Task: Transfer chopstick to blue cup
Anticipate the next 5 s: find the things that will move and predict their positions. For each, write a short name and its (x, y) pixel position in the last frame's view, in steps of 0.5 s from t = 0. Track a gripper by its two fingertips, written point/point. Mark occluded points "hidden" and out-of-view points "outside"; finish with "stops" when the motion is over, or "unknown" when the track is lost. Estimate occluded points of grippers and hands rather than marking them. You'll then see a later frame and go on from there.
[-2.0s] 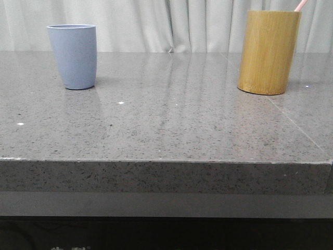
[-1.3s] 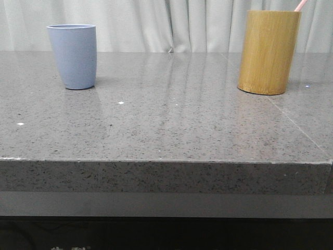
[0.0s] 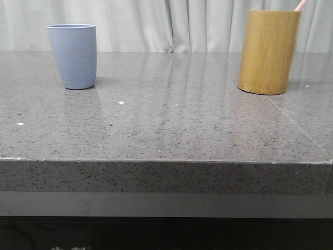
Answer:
blue cup: (74, 56) (74, 56) (74, 56) (74, 56) (74, 56) (90, 48) (129, 28) (175, 43) (173, 57) stops
left gripper: outside outside outside outside (35, 27)/(62, 28) (63, 34)/(74, 33) (106, 13)/(113, 12) (152, 26)/(158, 25) (149, 40)/(156, 39) (147, 34)/(175, 32) outside

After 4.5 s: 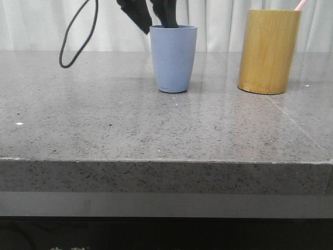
pink chopstick: (285, 30) (285, 30) (285, 30) (285, 30) (285, 30) (285, 30) hidden hidden (179, 14) (182, 18) (187, 23)

